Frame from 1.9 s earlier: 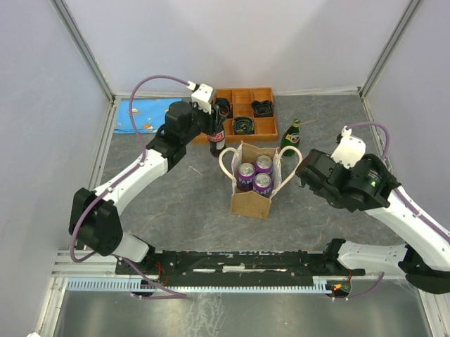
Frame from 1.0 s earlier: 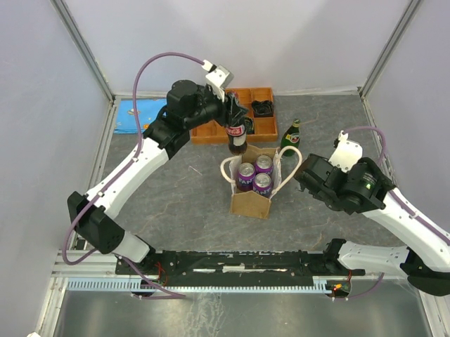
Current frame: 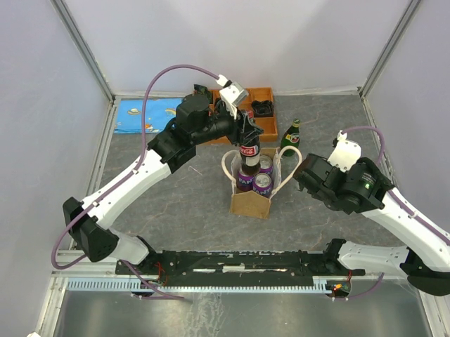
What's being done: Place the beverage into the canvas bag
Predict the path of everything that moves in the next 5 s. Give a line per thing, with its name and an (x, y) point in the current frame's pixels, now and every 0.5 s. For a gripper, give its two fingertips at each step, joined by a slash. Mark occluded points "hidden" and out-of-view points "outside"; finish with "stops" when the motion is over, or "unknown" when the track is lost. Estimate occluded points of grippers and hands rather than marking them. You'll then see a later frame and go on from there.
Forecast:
cola bottle with red cap: (250, 148) (242, 171) (240, 180) (243, 185) stops
robot's left gripper: (256, 121)/(263, 129) (248, 147)/(255, 154) (243, 156)/(250, 163) (249, 168)/(255, 176) (248, 163)/(255, 170) (252, 162)/(258, 170) (248, 156)/(263, 176) (249, 140)/(265, 161) (251, 174)/(247, 203) (260, 191)/(252, 215) (261, 193)/(255, 211)
robot's right gripper: (303, 181)/(332, 191) (303, 181)/(331, 192) (302, 181)/(331, 191) (303, 182)/(332, 192) (304, 182)/(333, 192) (306, 181)/(334, 191) (306, 181)/(335, 191) (306, 178)/(335, 188) (310, 144)/(339, 155) (314, 145)/(342, 157) (311, 143)/(339, 153)

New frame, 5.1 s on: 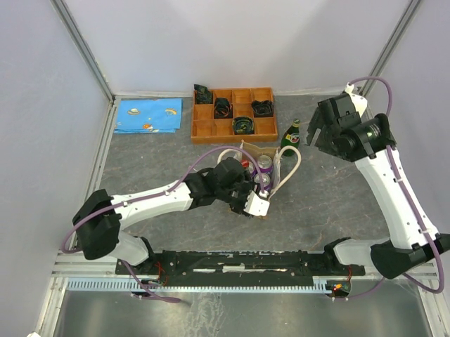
robot's left gripper: (261, 194)/(256, 210) (258, 205)/(255, 214) (257, 207)/(254, 216) (257, 207)/(254, 216) (256, 207)/(254, 216) (256, 208)/(253, 216) (256, 208)/(253, 216) (256, 208)/(253, 216) (255, 209)/(253, 217) (258, 201)/(255, 213) (262, 180)/(260, 206)
robot's right gripper: (311, 141)/(338, 151) (308, 131)/(335, 141) (303, 118)/(327, 125) (294, 120)/(312, 123) (292, 130)/(313, 133) (289, 112)/(305, 114) (294, 129)/(309, 129) (292, 128)/(305, 129) (293, 126)/(300, 126) stops

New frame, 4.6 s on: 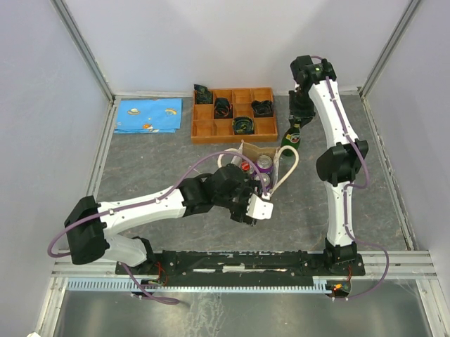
green glass bottle: (292, 138) (295, 133) (291, 132) (286, 132) (281, 133) (275, 157) (267, 178) (263, 187) (261, 190) (259, 193) (259, 195)
robot's left gripper: (260, 192)/(256, 215) (262, 166)/(265, 192) (238, 136)/(252, 159) (219, 136)/(235, 153) (215, 138)/(232, 154) (214, 139)/(231, 154) (213, 142)/(230, 158) (213, 143)/(230, 158) stops
robot's right gripper: (294, 126)/(301, 126) (297, 122)/(304, 122) (302, 113)/(310, 114) (303, 109)/(311, 110) (287, 116)/(296, 117) (279, 142)/(288, 142) (268, 162)/(277, 161) (263, 175)/(272, 173) (260, 182)/(268, 180) (258, 186)/(266, 184) (257, 193)/(265, 191)

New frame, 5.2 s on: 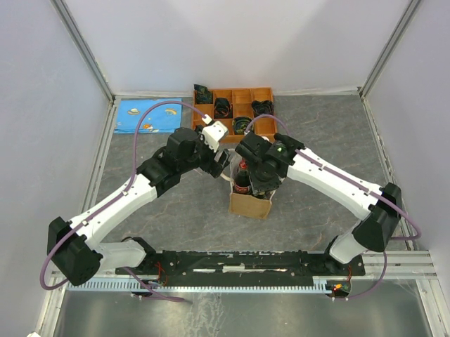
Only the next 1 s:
robot's right gripper: (257, 193)/(265, 191) (253, 185)/(271, 182) (255, 164)/(283, 163)

